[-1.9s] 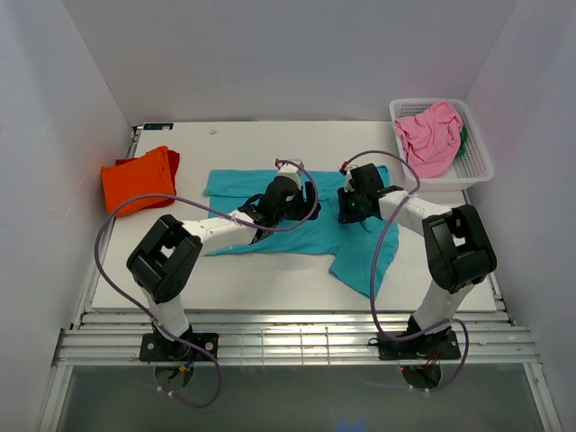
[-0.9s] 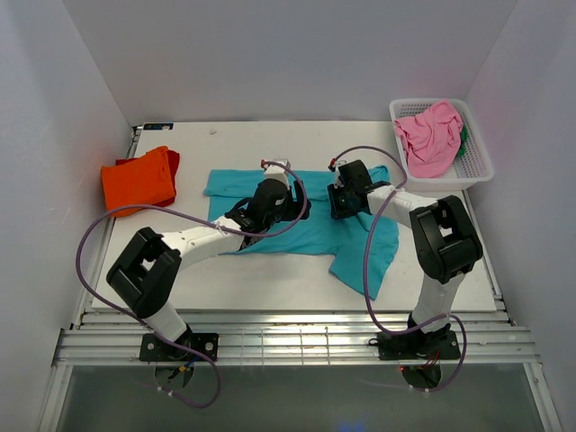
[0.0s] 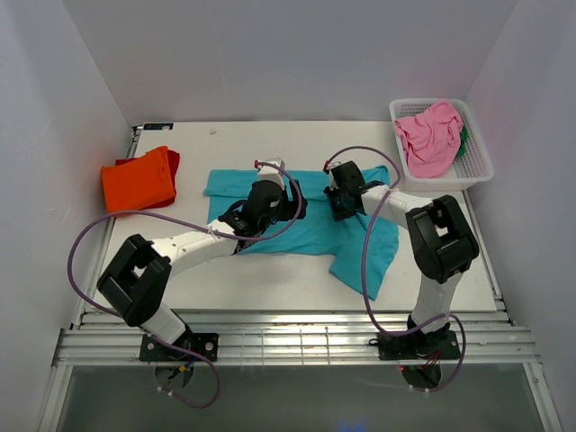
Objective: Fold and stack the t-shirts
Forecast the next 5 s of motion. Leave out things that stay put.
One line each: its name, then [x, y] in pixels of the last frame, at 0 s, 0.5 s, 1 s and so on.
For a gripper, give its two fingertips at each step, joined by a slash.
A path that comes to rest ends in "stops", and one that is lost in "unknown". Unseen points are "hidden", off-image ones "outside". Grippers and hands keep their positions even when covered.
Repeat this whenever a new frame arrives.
robot's left gripper: [282, 202]/[306, 202] [282, 202]/[306, 202] [282, 202]/[306, 202] [282, 202]/[306, 202] [262, 184]/[278, 182] [240, 180]/[240, 180] [237, 182]/[237, 182] [231, 182]/[231, 182] [226, 181]/[226, 181] [226, 178]/[226, 178] [215, 123]/[240, 116]
robot's right gripper: [334, 216]/[337, 215] [335, 216]/[335, 216] [331, 206]/[331, 206] [327, 221]/[328, 220] [335, 182]/[337, 181] [361, 175]/[361, 175] [373, 168]/[373, 168] [376, 171]/[376, 171] [381, 167]/[381, 167] [382, 166]/[383, 166] [390, 127]/[396, 127]

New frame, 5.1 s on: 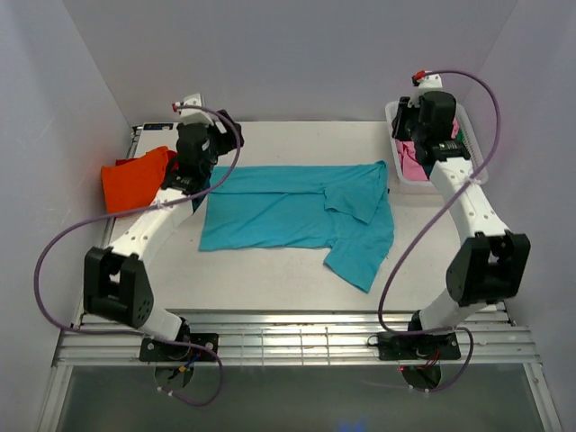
robot's left gripper: [212, 132]/[238, 125] [200, 226]/[224, 215] [193, 248]/[216, 235] [196, 249]/[220, 237] [196, 248]/[219, 236] [194, 248]/[218, 235] [193, 249]/[217, 237] [192, 247]/[216, 235] [195, 249]/[217, 238] [203, 245]/[209, 241] [197, 247]/[208, 242]
robot's right gripper: [393, 123]/[399, 123] [366, 195]/[373, 194] [349, 253]/[359, 251] [358, 271]/[367, 269] [364, 269]/[379, 268] [366, 274]/[382, 273] [367, 274]/[376, 273] [367, 272]/[368, 272] stops

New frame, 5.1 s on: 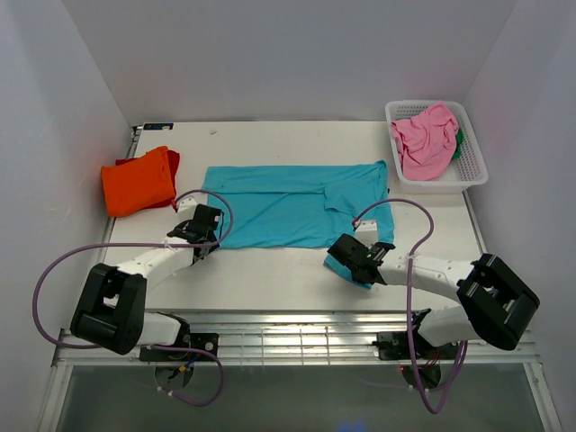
teal t-shirt: [308, 213] [308, 213] [308, 213] [305, 209] [303, 202] [301, 197] [300, 192] stops
robot's left gripper: [195, 248]/[207, 243] [194, 247]/[203, 243] [201, 242]/[201, 242] [200, 231]/[200, 231] [197, 216]/[197, 216] [197, 195]/[197, 195] [205, 185]/[205, 185] [205, 183]/[205, 183] [190, 183]/[213, 173] [225, 174]/[225, 174] [241, 193]/[241, 193]
robot's right gripper: [367, 273]/[367, 273] [367, 273]/[367, 273] [367, 273]/[367, 273] [362, 248]/[362, 248] [378, 218]/[378, 218] [383, 183]/[383, 183] [385, 167]/[385, 167] [383, 167]/[383, 167] [377, 165]/[387, 164] [376, 165]/[376, 165] [360, 192]/[360, 192]

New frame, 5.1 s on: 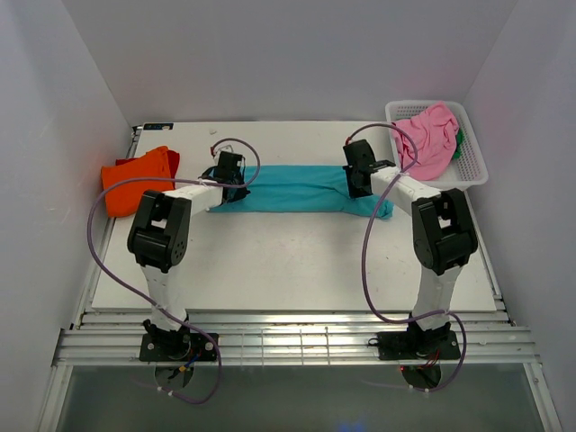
robot's right gripper: [359, 194]/[359, 194] [356, 201]/[356, 201] [352, 189]/[352, 189] [344, 177]/[344, 177] [345, 161]/[345, 161] [343, 173]/[349, 172] [339, 181]/[344, 180] [340, 188]/[344, 187] [340, 182]/[345, 181] [340, 186]/[345, 184] [343, 181]/[343, 181]

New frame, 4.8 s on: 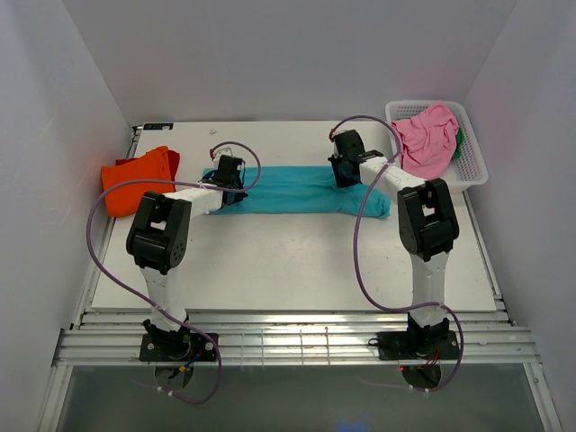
robot's left gripper: [236, 196]/[236, 196] [236, 196]/[236, 196] [236, 196]/[236, 196] [238, 196]/[238, 196] [299, 175]/[299, 175] [328, 186]/[328, 186] [340, 175]/[340, 175] [340, 184]/[340, 184] [339, 186]/[339, 186] [338, 188]/[338, 188] [327, 192]/[327, 192]
robot's right gripper: [343, 184]/[343, 184] [340, 169]/[340, 169] [335, 167]/[339, 166] [355, 144]/[361, 143] [356, 163]/[363, 162] [353, 176]/[362, 174] [358, 178]/[367, 176] [363, 171]/[371, 169] [366, 165]/[374, 162] [373, 146]/[382, 144] [379, 148]/[388, 146]

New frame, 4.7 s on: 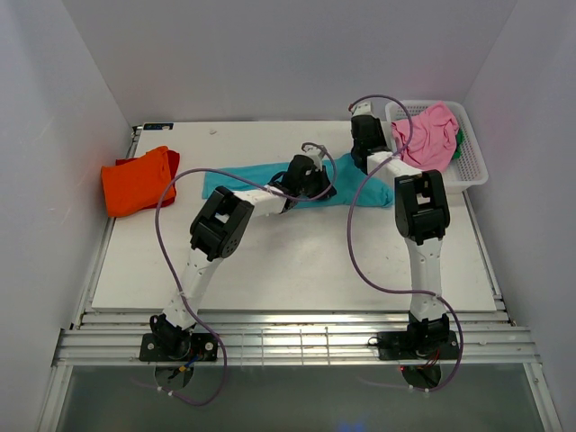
teal t-shirt: [301, 185] [299, 185] [298, 185] [297, 186] [296, 186] [296, 186] [294, 186] [292, 186] [289, 187] [286, 188] [284, 188]
robot's left gripper: [336, 192]/[336, 192] [314, 180]/[314, 180] [263, 185]/[263, 185] [233, 204]/[233, 204] [226, 204]/[226, 204] [226, 204]/[226, 204] [224, 204]/[224, 204] [220, 204]/[220, 204] [219, 205]/[219, 205] [210, 206]/[210, 206] [209, 206]/[209, 206]
robot's right gripper: [375, 144]/[384, 141] [382, 142]/[391, 141] [377, 180]/[384, 179] [383, 196]/[390, 195] [390, 202]/[398, 201] [389, 208]/[397, 207] [383, 212]/[391, 211] [383, 213]/[388, 213] [384, 212]/[384, 212] [390, 208]/[390, 208] [393, 203]/[393, 203]

